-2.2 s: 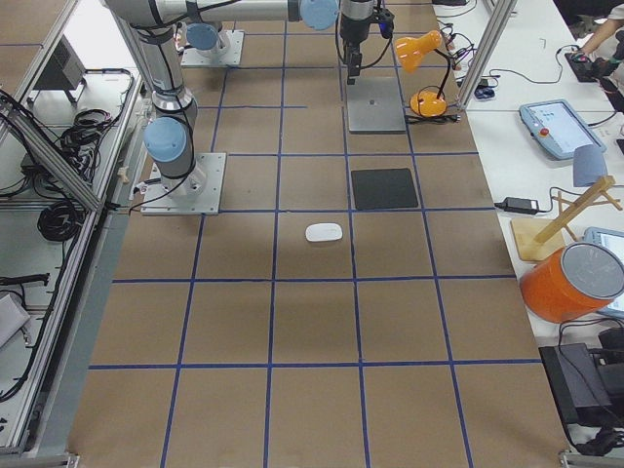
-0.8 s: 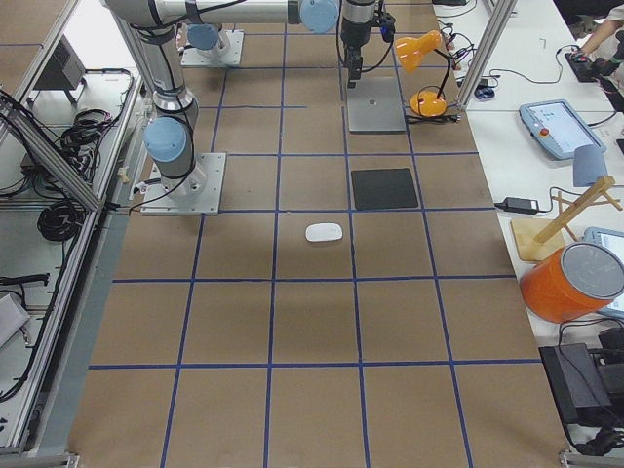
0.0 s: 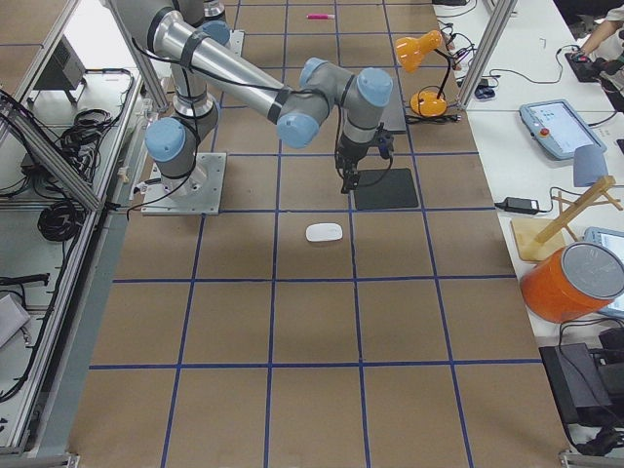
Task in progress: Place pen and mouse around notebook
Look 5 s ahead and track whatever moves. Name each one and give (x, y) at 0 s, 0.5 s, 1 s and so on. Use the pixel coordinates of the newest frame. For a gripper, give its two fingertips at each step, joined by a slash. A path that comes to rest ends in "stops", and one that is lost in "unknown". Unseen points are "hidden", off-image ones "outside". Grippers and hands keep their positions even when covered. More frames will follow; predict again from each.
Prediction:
white computer mouse: (324, 232) (324, 232) (324, 232) (324, 232) (330, 227) (345, 217) (359, 206) (372, 195) (385, 183) stops
pink pen: (320, 17) (320, 17) (320, 17) (320, 17) (320, 17) (320, 17) (320, 17) (320, 16) (321, 15) (325, 9) (328, 6)
robot's left gripper: outside outside outside outside/(329, 11) (328, 7)/(326, 18) (326, 10)/(325, 20) (324, 12)/(323, 20) (323, 14)/(322, 21) (323, 16)/(323, 18) (324, 12)/(324, 14) (335, 7)/(336, 9)
robot's right gripper: (340, 168)/(344, 192) (327, 206)/(329, 229) (320, 220)/(321, 244) (320, 222)/(322, 245) (321, 226)/(324, 246) (326, 228)/(327, 243) (349, 211)/(351, 227) (378, 177)/(380, 191) (386, 176)/(388, 190) (383, 175)/(386, 190) (387, 158)/(391, 179)

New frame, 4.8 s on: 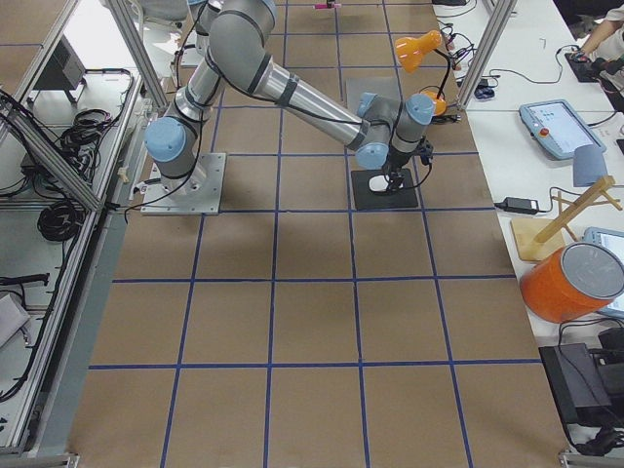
pink pen: (328, 6) hidden hidden hidden hidden (330, 91) (328, 95) (326, 98) (326, 100) stops
robot's left gripper: (328, 7)/(329, 9) (340, 12)/(342, 14) (346, 32)/(349, 33) (343, 55)/(346, 57) (337, 75)/(340, 76) (329, 90)/(333, 91) (325, 96)/(329, 97) (325, 98)/(329, 99) (324, 98)/(328, 99) (321, 92)/(338, 97) (339, 63)/(355, 72)
robot's right gripper: (385, 170)/(388, 191) (382, 131)/(388, 151) (349, 68)/(355, 87) (337, 61)/(343, 80) (340, 65)/(345, 84) stops

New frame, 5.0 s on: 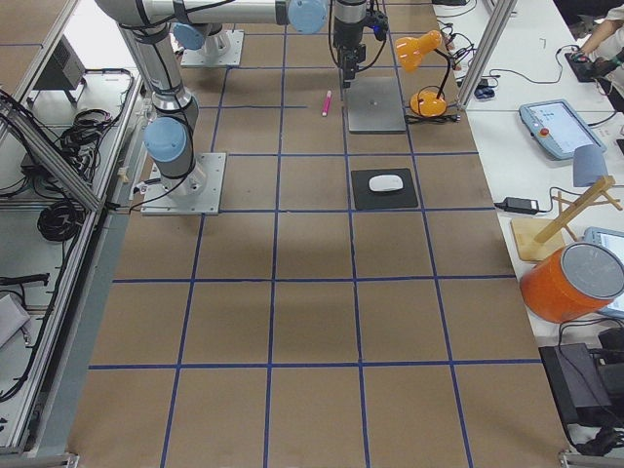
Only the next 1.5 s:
robot's left gripper: (340, 61)/(356, 71) (349, 32)/(359, 42) outside/(351, 10) outside

